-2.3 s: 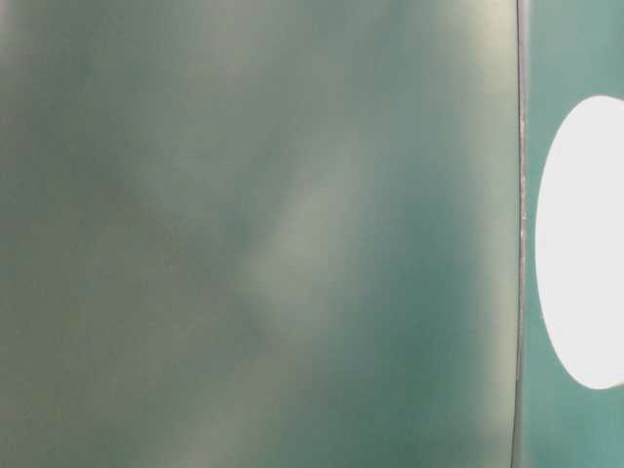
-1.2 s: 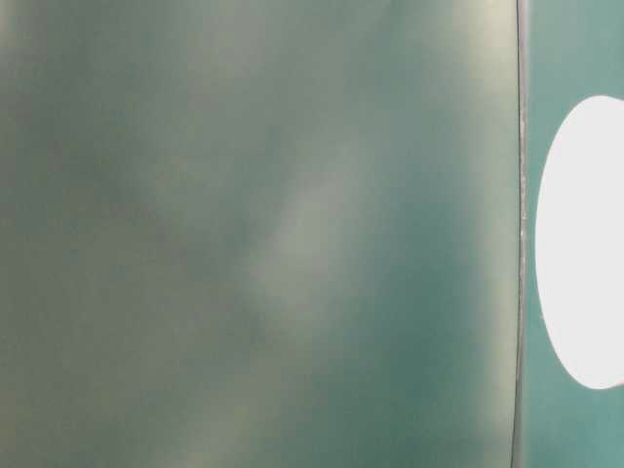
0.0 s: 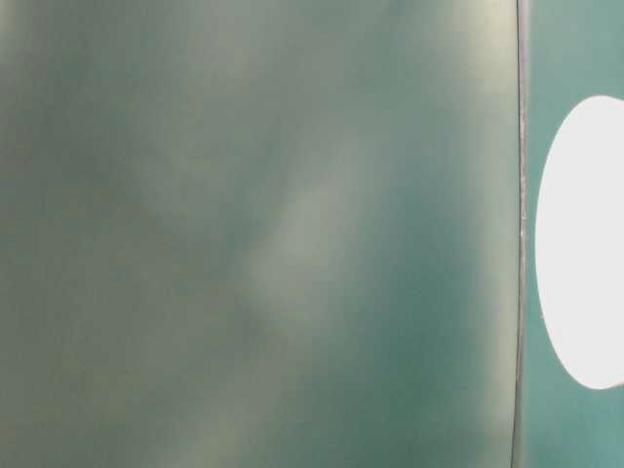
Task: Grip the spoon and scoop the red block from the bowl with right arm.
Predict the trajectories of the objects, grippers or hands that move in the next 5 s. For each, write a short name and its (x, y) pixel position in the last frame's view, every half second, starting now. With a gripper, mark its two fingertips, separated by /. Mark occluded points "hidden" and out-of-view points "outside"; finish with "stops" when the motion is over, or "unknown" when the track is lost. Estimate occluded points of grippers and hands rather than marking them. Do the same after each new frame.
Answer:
red plastic spoon: hidden hidden hidden (619, 18) (554, 23) (481, 39) (428, 53) (420, 56) (470, 82) (506, 119) (548, 141)
robot's right gripper: outside outside outside outside outside outside outside outside (354, 0)/(363, 23) (383, 50)/(390, 68) (428, 84)/(428, 100)

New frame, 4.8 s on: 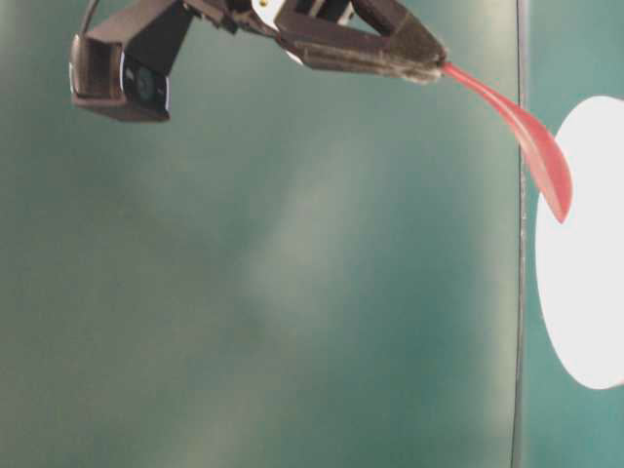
red plastic spoon: (527, 139) (576, 143) (606, 147) (621, 154) (616, 205) (606, 236) (594, 254) (583, 261) (571, 265) (554, 257) (551, 245)
small orange-red block: hidden hidden hidden hidden hidden hidden (616, 333) (601, 331) (583, 326) (559, 316) (551, 295)
robot's right gripper: (406, 78)/(411, 94) (457, 96)/(454, 111) (499, 124)/(489, 136) (523, 134)/(509, 145) (521, 184)/(507, 190) (507, 206)/(492, 209) (495, 218)/(484, 217) (486, 230)/(474, 227) (466, 214)/(458, 209) (460, 198)/(451, 194) (481, 168)/(468, 168)

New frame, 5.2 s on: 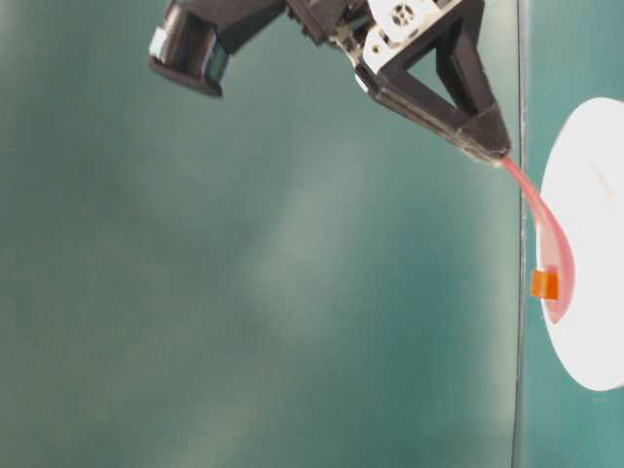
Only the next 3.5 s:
red plastic spoon: (549, 240) (512, 232) (458, 224) (397, 204) (351, 220) (345, 222) stops
small orange-red block: (548, 286) (507, 278) (450, 269) (391, 242) (348, 258) stops
robot's right gripper: (476, 159)/(461, 160) (445, 145)/(433, 147) (383, 134)/(379, 138) (322, 100)/(326, 110) (271, 121)/(282, 130) stops

